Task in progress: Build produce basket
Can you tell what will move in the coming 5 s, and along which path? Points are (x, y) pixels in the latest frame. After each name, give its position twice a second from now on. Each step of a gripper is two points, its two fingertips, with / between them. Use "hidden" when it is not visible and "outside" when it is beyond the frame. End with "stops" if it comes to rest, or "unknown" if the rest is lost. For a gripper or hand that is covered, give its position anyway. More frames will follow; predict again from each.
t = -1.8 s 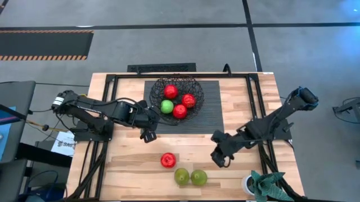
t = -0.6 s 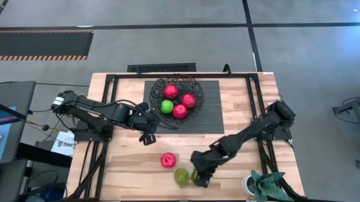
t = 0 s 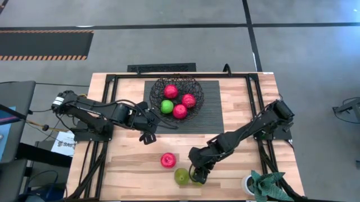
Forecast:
green pear: (199, 178) (199, 178) (199, 178) (198, 177) (197, 171) (196, 165) (190, 112) (186, 90) stops
robot's right gripper: (197, 179)/(200, 172) (196, 182)/(199, 176) (195, 180)/(198, 174) (195, 179)/(198, 174) (196, 178)/(197, 176) (194, 169)/(194, 169) (193, 110)/(193, 110) (182, 86)/(183, 86) (181, 92)/(181, 92) (181, 94)/(182, 92) (185, 92)/(187, 88)

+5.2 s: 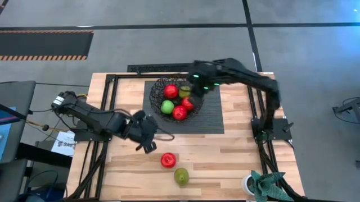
robot's left gripper: (156, 132)/(156, 132) (160, 154)/(160, 155) (165, 161)/(165, 165) (166, 165)/(166, 168) (164, 160)/(164, 163) (166, 160)/(166, 163) (166, 160)/(166, 163) (168, 157)/(168, 160) (170, 153)/(170, 156) stops
robot's right gripper: (190, 94)/(193, 89) (210, 99)/(213, 95) (209, 103)/(212, 98) (206, 104)/(209, 99) stops

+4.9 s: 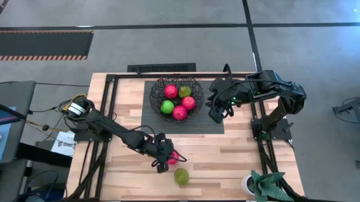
robot's left gripper: (172, 154)/(172, 157) (172, 153)/(172, 156) (171, 155)/(171, 155) (172, 156)/(172, 156) (172, 151)/(172, 154) (171, 152)/(170, 156) (166, 151)/(165, 155) (169, 152)/(168, 155) (171, 151)/(170, 155) stops

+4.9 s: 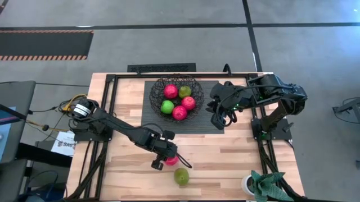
red apple: (170, 158) (172, 160) (172, 161) (174, 158) (178, 151) (179, 115) (176, 98) stops
robot's left gripper: (172, 152)/(171, 156) (172, 154)/(171, 158) (174, 153)/(173, 157) (174, 157)/(174, 157) (178, 150)/(178, 150) (182, 111)/(182, 111) (175, 90)/(175, 90) (175, 96)/(175, 96) (177, 92)/(177, 94) (162, 119)/(163, 120) (146, 145)/(146, 146)
robot's right gripper: (206, 111)/(207, 106) (206, 111)/(207, 106) (206, 111)/(208, 106) (206, 111)/(208, 106) (206, 111)/(208, 106) (209, 108)/(211, 103) (218, 103)/(219, 98) (220, 103)/(221, 98) (220, 104)/(221, 99) (221, 114)/(222, 109) (207, 157)/(208, 152)

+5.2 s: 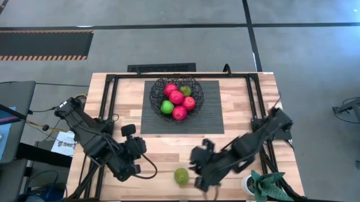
robot's right gripper: (190, 169)/(191, 164) (184, 179)/(186, 174) (181, 176)/(184, 170) (182, 184)/(186, 175) (177, 184)/(181, 176) (179, 185)/(183, 177) (179, 185)/(183, 178) stops

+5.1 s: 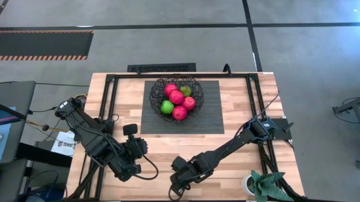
green pear: hidden hidden hidden hidden (184, 122) (180, 91) (180, 96) (187, 93) (190, 92) (193, 91) (193, 91)
robot's left gripper: (147, 145)/(147, 147) (147, 145)/(147, 147) (147, 145)/(147, 147) (146, 145)/(147, 147) (148, 141)/(148, 142) (152, 124)/(153, 125) (141, 122)/(141, 122) (145, 123)/(145, 123) (147, 124)/(147, 124) stops
robot's right gripper: (179, 183)/(183, 177) (179, 183)/(183, 178) (179, 184)/(183, 180) (182, 179)/(182, 178) (190, 119)/(190, 119) (186, 91)/(186, 91) (184, 94)/(184, 94) (196, 95)/(196, 95) (197, 99)/(198, 98) (194, 99)/(196, 96) (195, 95)/(195, 95)

